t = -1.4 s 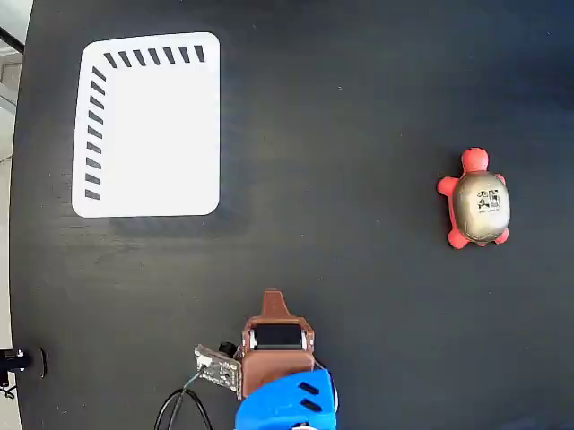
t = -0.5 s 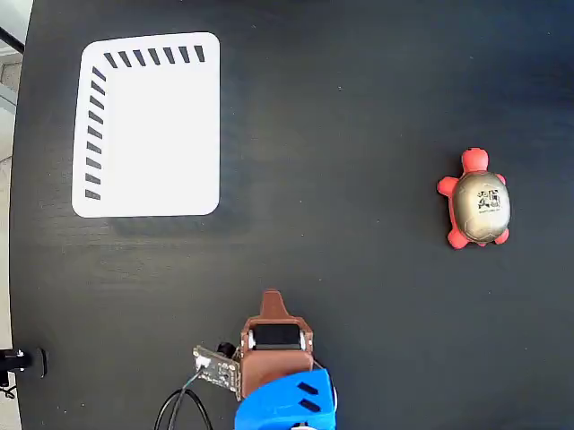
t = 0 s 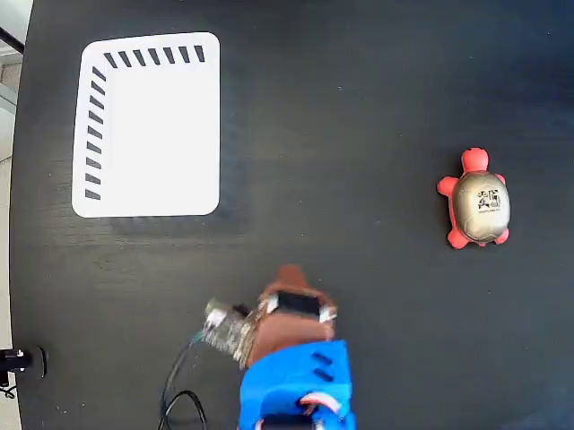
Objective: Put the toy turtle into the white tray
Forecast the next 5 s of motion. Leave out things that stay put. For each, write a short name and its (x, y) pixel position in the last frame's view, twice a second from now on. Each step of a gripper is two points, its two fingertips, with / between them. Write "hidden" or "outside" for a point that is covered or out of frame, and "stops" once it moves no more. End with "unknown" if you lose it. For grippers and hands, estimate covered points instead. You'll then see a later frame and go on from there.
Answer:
brown gripper on blue arm: (291, 266)/(289, 274) (374, 239)/(365, 247) (458, 212)/(441, 220) (509, 205)/(472, 215) (520, 206)/(475, 215) (520, 205)/(469, 214) (512, 201)/(456, 212) (506, 199)/(448, 212) (503, 199)/(446, 212) (501, 201)/(448, 211) (497, 201)/(448, 211)

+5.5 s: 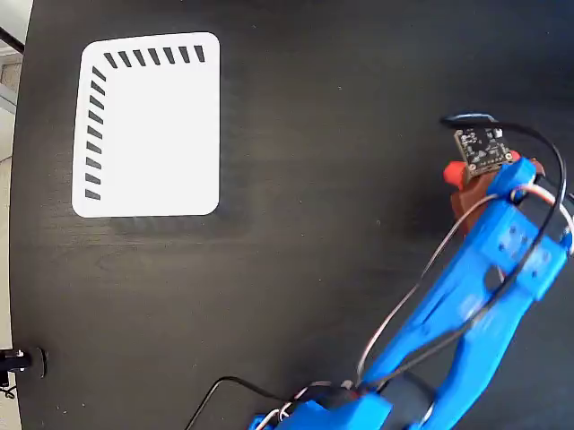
red toy turtle with gold shell: (491, 185) (394, 116) (225, 97) (142, 104) (138, 112) (147, 111) (156, 109) (163, 108) stops
brown gripper on blue arm: (519, 181)/(466, 197) (419, 98)/(379, 147) (239, 62)/(230, 126) (146, 66)/(153, 129) (136, 78)/(149, 136) (137, 80)/(152, 144) (138, 82)/(154, 152) (140, 89)/(156, 157) (165, 128)/(175, 166) (232, 199)/(235, 214) (253, 244)/(255, 256)

